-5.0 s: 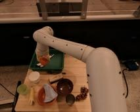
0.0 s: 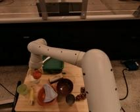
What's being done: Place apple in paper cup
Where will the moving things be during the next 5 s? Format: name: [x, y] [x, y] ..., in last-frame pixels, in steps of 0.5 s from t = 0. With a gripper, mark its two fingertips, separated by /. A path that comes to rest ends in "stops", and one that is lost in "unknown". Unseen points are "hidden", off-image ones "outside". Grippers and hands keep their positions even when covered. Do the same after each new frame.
red apple: [37, 75] [37, 75] [38, 75] [38, 75] [39, 75] [39, 75] [39, 75] [40, 76] [40, 76] stops
robot gripper: [32, 75]/[42, 74] [32, 76]/[42, 74] [33, 76]/[43, 74] [33, 76]/[43, 74] [33, 76]/[44, 75] [34, 76]/[44, 75] [34, 76]/[45, 75] [35, 76]/[45, 75] [35, 76]/[45, 75] stops

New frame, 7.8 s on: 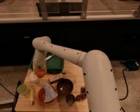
red apple: [40, 73] [37, 72] [35, 71] [33, 72] [34, 74] [35, 77] stops
robot gripper: [35, 74]/[46, 73] [32, 73]/[42, 71] [29, 73]/[40, 71] [28, 73]/[39, 70] [24, 73]/[40, 70] [22, 73]/[42, 70] stops

